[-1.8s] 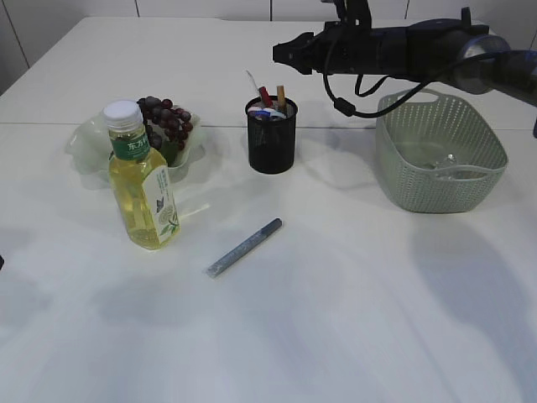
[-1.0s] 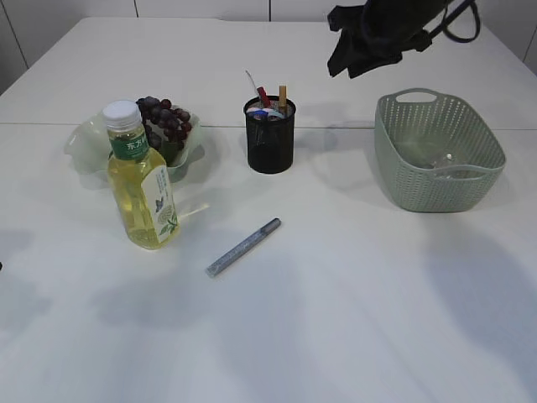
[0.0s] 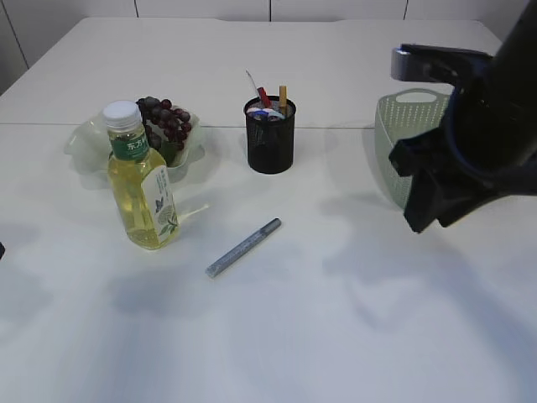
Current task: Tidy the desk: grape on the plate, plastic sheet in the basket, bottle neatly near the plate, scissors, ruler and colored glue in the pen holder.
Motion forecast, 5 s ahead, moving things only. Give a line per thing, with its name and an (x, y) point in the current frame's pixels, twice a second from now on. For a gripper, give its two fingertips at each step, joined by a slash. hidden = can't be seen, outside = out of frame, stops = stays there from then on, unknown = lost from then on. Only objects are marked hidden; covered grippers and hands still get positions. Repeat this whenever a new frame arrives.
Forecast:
silver glitter glue pen: (244, 248) (244, 248) (244, 248) (244, 248) (244, 248) (244, 248) (244, 248) (244, 248) (242, 250) (238, 248) (233, 207)
robot's left gripper: outside (46, 170)/(78, 179) (193, 157)/(220, 168) (223, 192)/(245, 204) (230, 215)/(251, 228) (237, 239)/(257, 251) (236, 243)/(255, 255) (236, 247)/(255, 260) (241, 251)/(248, 255) (237, 252)/(242, 256) (239, 197)/(245, 200)
robot's right gripper: (407, 219)/(432, 216) (472, 230)/(501, 224) (475, 232)/(503, 226) (475, 233)/(504, 226) (475, 234)/(504, 228) (475, 234)/(504, 228) (475, 234)/(504, 228) (475, 234)/(504, 228) (477, 236)/(505, 229) (470, 228)/(498, 221) (429, 200)/(456, 198)

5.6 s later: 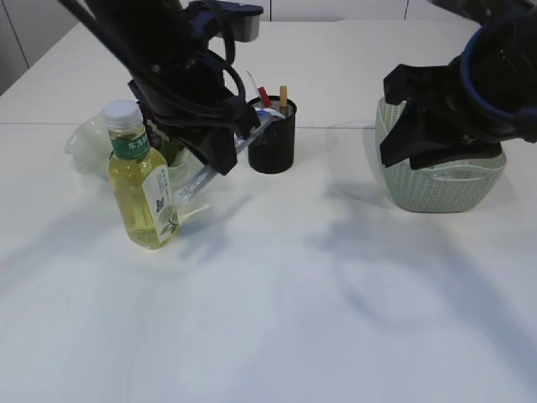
silver glitter glue pen: (227, 157) (241, 134) (247, 125) (251, 119) (256, 113) (257, 111) (256, 109) (256, 108) (269, 95) (284, 80) (295, 66)
robot's left gripper: (221, 162)/(228, 165) (233, 144)/(240, 145) (252, 129)/(260, 130) (256, 123)/(264, 123) (257, 119)/(265, 119) (258, 116)/(266, 116) (254, 117)/(269, 117) (228, 121)/(276, 125) (137, 94)/(180, 97) (34, 183)/(78, 182) (10, 230)/(54, 229)
robot's right gripper: (383, 157)/(408, 162) (336, 109)/(358, 120) (298, 44)/(325, 68) (275, 45)/(300, 75) (259, 53)/(281, 84) (264, 65)/(273, 77) (265, 67)/(272, 76) (262, 67)/(270, 77) (277, 67)/(284, 75) (292, 41)/(299, 47) (298, 34)/(305, 37)

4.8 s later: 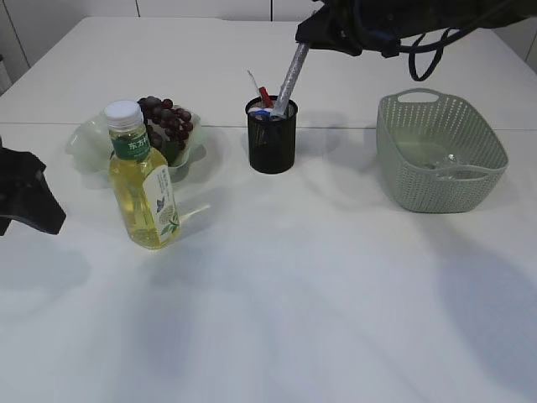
silver glitter glue pen: (294, 69) (295, 63) (290, 71) (284, 80) (279, 104) (276, 128) stops
robot's left gripper: (11, 223)/(56, 222) (10, 230)/(54, 228) (10, 228)/(53, 226) (11, 227)/(54, 226) (11, 227)/(54, 226) (11, 227)/(54, 226) (10, 227)/(53, 226) outside/(17, 216) outside outside outside
robot's right gripper: (299, 37)/(306, 41) (295, 35)/(302, 36) (299, 27)/(306, 27) (285, 49)/(291, 49) (275, 59)/(284, 57) (275, 74)/(293, 73) (348, 58)/(373, 57) (390, 96)/(419, 94) (455, 121)/(490, 116) outside outside

